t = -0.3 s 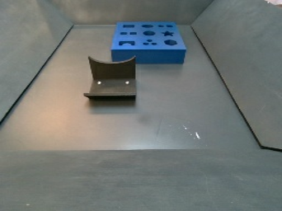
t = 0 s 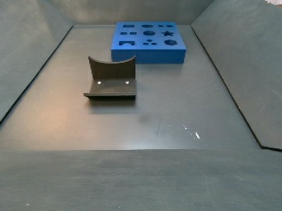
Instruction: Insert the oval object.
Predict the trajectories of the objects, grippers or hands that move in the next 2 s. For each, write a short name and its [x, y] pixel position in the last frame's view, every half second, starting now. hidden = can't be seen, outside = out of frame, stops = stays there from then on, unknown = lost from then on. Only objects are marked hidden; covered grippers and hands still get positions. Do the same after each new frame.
light blue oval peg: hidden [143, 1] [145, 6] [146, 12] [147, 15]

